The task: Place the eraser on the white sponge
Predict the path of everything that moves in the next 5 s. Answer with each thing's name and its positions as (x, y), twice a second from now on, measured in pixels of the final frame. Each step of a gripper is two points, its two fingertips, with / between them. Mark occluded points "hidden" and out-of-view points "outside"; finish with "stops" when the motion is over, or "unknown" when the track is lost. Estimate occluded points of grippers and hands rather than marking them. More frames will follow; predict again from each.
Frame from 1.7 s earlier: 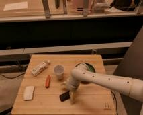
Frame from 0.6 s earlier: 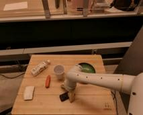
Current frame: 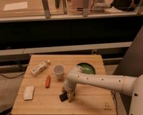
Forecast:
black rectangular eraser: (67, 96) (65, 95) (63, 95) (61, 94) (60, 94) (58, 93) (56, 93) (54, 92) (52, 92) (50, 92) (48, 92)
robot's right gripper: (66, 98)/(63, 93) (65, 95)/(64, 94) (64, 95)/(64, 95) (62, 95)/(61, 94) (61, 94)/(60, 93) (61, 93)/(60, 92) (56, 93)/(56, 92) (53, 93)/(53, 92) (48, 93)/(48, 92) (43, 93)/(42, 93) (40, 94)/(39, 93)

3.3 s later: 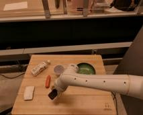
black rectangular eraser: (55, 92) (53, 92) (51, 92) (49, 92) (46, 92) (44, 92) (42, 92) (40, 92) (38, 92) (36, 92) (34, 92)
robot's right gripper: (54, 93)/(53, 92) (49, 93)/(48, 92) (45, 93)/(44, 93) (42, 93)/(42, 93) (37, 94)/(36, 93) (35, 93)/(34, 93) (34, 93)/(33, 92) (33, 93)/(32, 92) stops

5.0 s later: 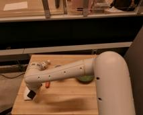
robot's right gripper: (33, 92)/(32, 92) (33, 93)/(31, 91) (35, 93)/(30, 91) (35, 94)/(29, 90) (36, 94)/(29, 90) (36, 94)/(30, 90) (35, 93)/(32, 90) (35, 92)/(33, 91) (35, 92)/(33, 91) stops

